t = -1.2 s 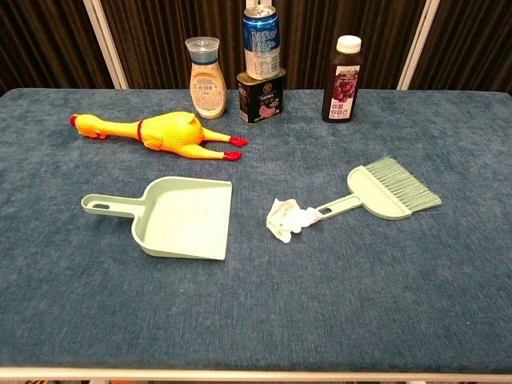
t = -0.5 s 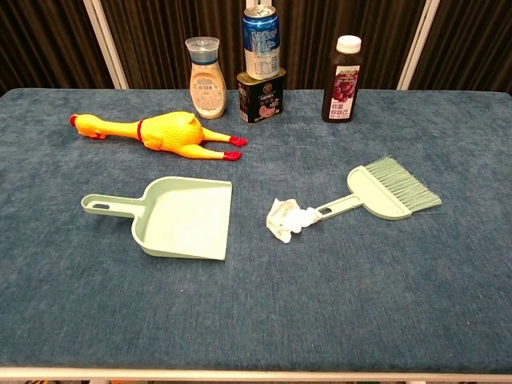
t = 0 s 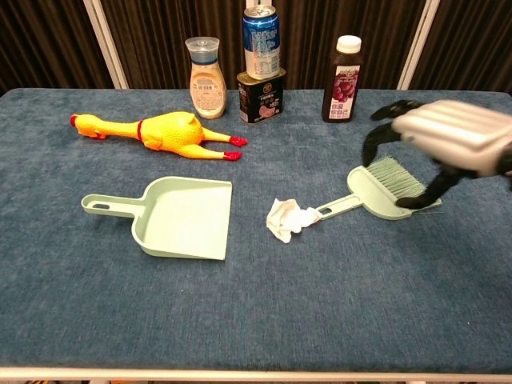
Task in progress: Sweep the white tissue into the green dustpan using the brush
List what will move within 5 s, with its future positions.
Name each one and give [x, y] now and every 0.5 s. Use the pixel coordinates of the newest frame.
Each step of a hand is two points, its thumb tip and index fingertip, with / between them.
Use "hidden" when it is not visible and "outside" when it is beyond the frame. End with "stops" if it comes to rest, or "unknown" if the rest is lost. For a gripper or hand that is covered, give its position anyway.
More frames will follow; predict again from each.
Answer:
green hand brush: [385, 190] [385, 190] [385, 190] [387, 187] [402, 157] [415, 128] [420, 115] [422, 123] [422, 130] [425, 132] [419, 140]
left robot hand: outside outside outside outside outside outside [91, 210]/[108, 180] [93, 217]/[103, 193] [97, 220]/[107, 196] [105, 220]/[119, 198] [107, 217]/[117, 196]
right robot hand: [398, 203]/[366, 164] [339, 216]/[316, 192] [338, 218]/[321, 202] [342, 210]/[327, 198] [359, 159]/[348, 145] [374, 111]/[367, 96] [381, 91]/[375, 77] [383, 100]/[375, 85] [383, 108]/[376, 94] [386, 111]/[379, 96] [380, 117]/[373, 102]

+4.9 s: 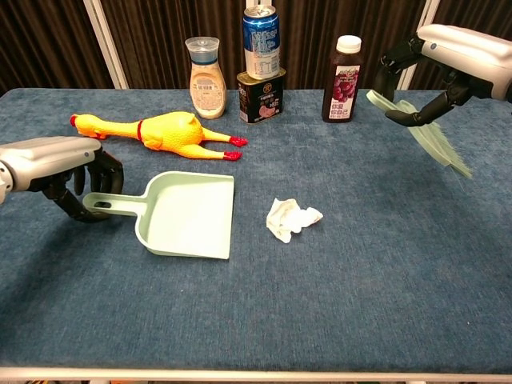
green hand brush: [426, 134] [386, 163] [337, 195] [282, 195] [248, 193] [286, 183] [355, 171] [282, 190] [247, 178] [302, 170] [375, 184]
green dustpan: [179, 213] [195, 217] [209, 219] [221, 220] [242, 223] [238, 220] [222, 217] [242, 214] [248, 218] [232, 211] [226, 212]
crumpled white tissue: [290, 219] [290, 219] [287, 219] [269, 219] [240, 230] [248, 230] [269, 228] [276, 224] [250, 224] [234, 219] [226, 221]
left robot hand: [104, 216]/[114, 195] [121, 218]/[130, 197] [136, 214]/[145, 196] [148, 214]/[155, 197] [169, 218]/[174, 200] [166, 216]/[170, 198] [150, 215]/[154, 198] [170, 213]/[173, 195] [176, 214]/[179, 196] [162, 209]/[164, 192] [137, 196]/[146, 175]
right robot hand: [387, 114]/[380, 99] [350, 131]/[343, 116] [305, 159]/[300, 144] [251, 158]/[249, 143] [220, 154]/[219, 139] [254, 149]/[251, 134] [318, 151]/[312, 136] [246, 158]/[242, 142] [206, 146]/[202, 130] [265, 144]/[259, 129] [335, 182]/[324, 167]

